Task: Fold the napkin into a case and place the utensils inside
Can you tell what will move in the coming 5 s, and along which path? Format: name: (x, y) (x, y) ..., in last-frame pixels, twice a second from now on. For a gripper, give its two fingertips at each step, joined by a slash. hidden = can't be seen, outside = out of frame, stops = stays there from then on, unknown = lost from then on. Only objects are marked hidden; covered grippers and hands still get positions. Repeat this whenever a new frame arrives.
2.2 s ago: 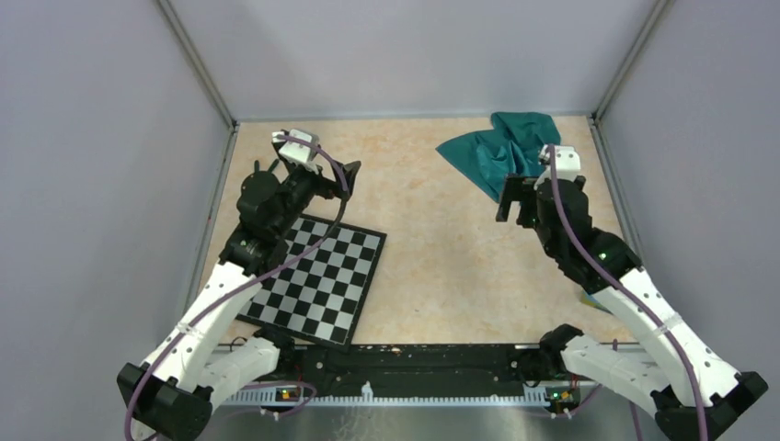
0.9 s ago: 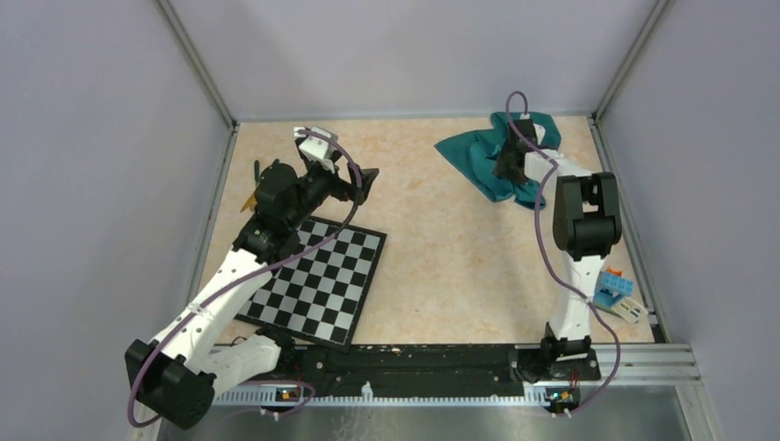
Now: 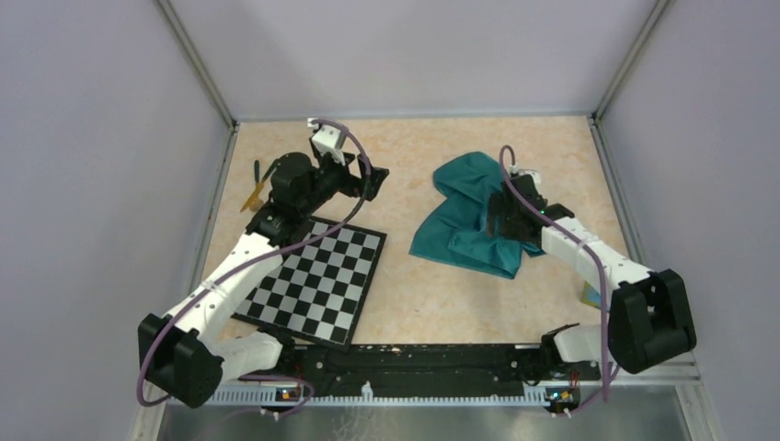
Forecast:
teal cloth napkin: (475, 219) (475, 219) (475, 219) (475, 219) (475, 219) (475, 219) (475, 219) (477, 219) (479, 208) (461, 208) (478, 244)
robot's left gripper: (357, 157)/(387, 170) (362, 165)/(391, 174) (364, 164)/(393, 173) (365, 166)/(394, 175) (389, 196)/(417, 203) (403, 260)/(427, 264) (408, 252)/(425, 253) (416, 251)/(420, 251) (414, 205)/(414, 205) (347, 132)/(347, 132) (405, 123)/(405, 123)
robot's right gripper: (492, 230)/(522, 233) (446, 241)/(465, 241) (448, 235)/(461, 237) (457, 239)/(457, 239) (469, 236)/(469, 236) (479, 232)/(479, 232) (482, 240)/(482, 240) (487, 239)/(487, 239) (544, 200)/(544, 200) (621, 177)/(621, 177) (603, 161)/(603, 161)

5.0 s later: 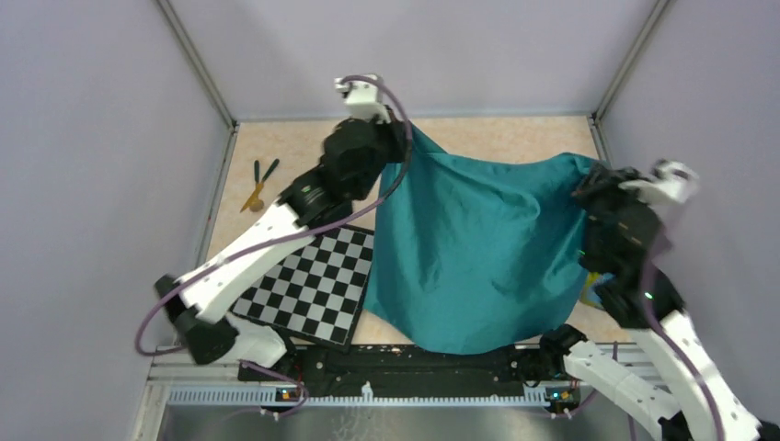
teal cloth napkin: (478, 245) (493, 224) (502, 202) (503, 201) (499, 202) (485, 197) stops
robot's left gripper: (406, 123)/(406, 123) (406, 138)/(427, 137) (409, 150)/(436, 148) (444, 220)/(468, 220) (431, 225)/(454, 221) (423, 236)/(448, 231) (430, 226)/(454, 224) (422, 217)/(443, 227) (422, 225)/(442, 234) (419, 225)/(438, 233) (416, 230)/(436, 237)
robot's right gripper: (600, 161)/(600, 161) (552, 145)/(572, 153) (522, 162)/(546, 172) (499, 187)/(520, 196) (499, 201)/(520, 209) (482, 192)/(502, 198) (571, 195)/(590, 208) (569, 251)/(580, 258) (577, 256)/(590, 265) (578, 255)/(581, 258) (576, 256)/(577, 257)

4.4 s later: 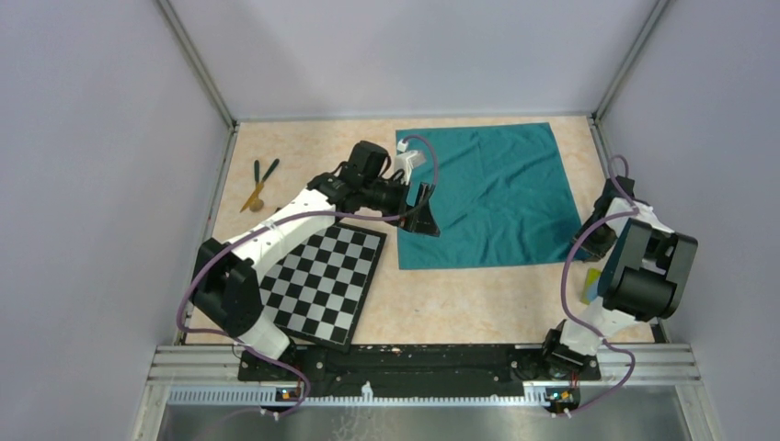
robot's right gripper: (576, 255)/(585, 261) (579, 256)/(579, 256) (576, 253)/(590, 264) (582, 258)/(594, 268) (584, 253)/(584, 253) (580, 251)/(580, 251) (567, 260)/(567, 260) (561, 262)/(570, 269) (572, 265)/(584, 276) (573, 266)/(580, 272) (571, 263)/(571, 263)

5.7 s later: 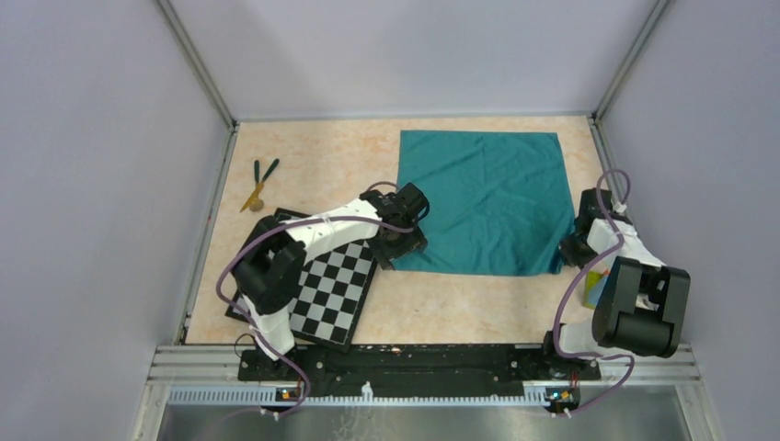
teal cloth napkin: (483, 205) (483, 206) (483, 206) (483, 207) (483, 208) (490, 197) (524, 211) (522, 214) (506, 211) (491, 208) (486, 213)
robot's left gripper: (395, 268)/(419, 254) (387, 270)/(403, 256) (385, 267)/(397, 255) (385, 270)/(395, 260) (394, 265)/(394, 265) (403, 238)/(403, 238) (397, 164)/(397, 164) (393, 104)/(393, 104) (413, 125)/(413, 125) (415, 136)/(415, 136) (409, 171)/(409, 171)
robot's right gripper: (568, 264)/(568, 264) (568, 264)/(568, 264) (568, 263)/(568, 263) (568, 263)/(568, 263) (569, 264)/(569, 264) (581, 231)/(581, 231) (650, 179)/(650, 179) (633, 140)/(633, 140) (567, 145)/(567, 145) (559, 150)/(559, 150) (572, 186)/(572, 186)

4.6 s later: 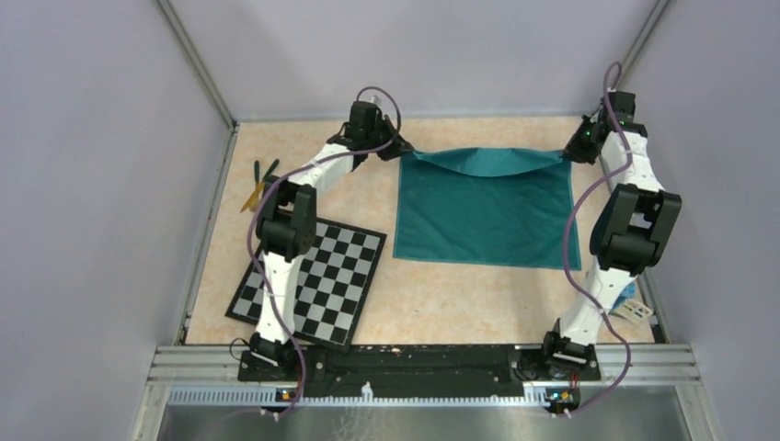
teal cloth napkin: (486, 207) (486, 215) (485, 224) (485, 227) (485, 227) (486, 223) (487, 212) (486, 221) stops
robot's left gripper: (412, 149)/(412, 149) (410, 194)/(410, 194) (403, 235)/(403, 235) (403, 238)/(403, 238) (404, 243)/(404, 243) (410, 181)/(410, 181) (413, 150)/(413, 150) (404, 201)/(404, 201) (402, 240)/(402, 240) (406, 244)/(406, 244) (399, 250)/(399, 250)
robot's right gripper: (562, 157)/(562, 157) (567, 214)/(567, 214) (578, 241)/(578, 241) (575, 240)/(575, 240) (573, 242)/(573, 242) (578, 195)/(578, 195) (576, 159)/(576, 159) (572, 202)/(572, 202) (572, 234)/(572, 234) (571, 243)/(571, 243) (574, 242)/(574, 242)

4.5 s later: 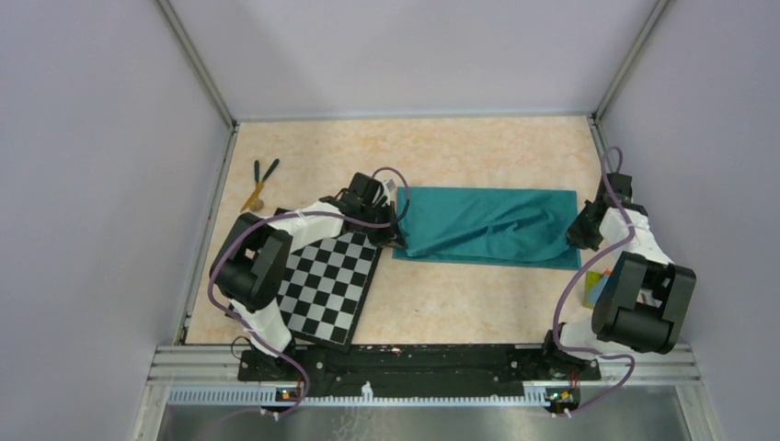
robot's left gripper: (406, 246)/(406, 246) (399, 250)/(399, 250) (399, 251)/(399, 251) (399, 252)/(399, 252) (397, 230)/(415, 228) (424, 210)/(445, 208) (417, 193)/(437, 187) (413, 180)/(432, 172) (418, 187)/(437, 179) (422, 204)/(443, 194) (422, 205)/(444, 195)
robot's right gripper: (571, 244)/(571, 244) (573, 242)/(573, 242) (571, 245)/(571, 245) (569, 247)/(569, 247) (563, 221)/(585, 234) (536, 203)/(556, 216) (539, 187)/(556, 201) (542, 175)/(562, 187) (529, 200)/(549, 214) (554, 215)/(575, 231) (570, 218)/(593, 233)

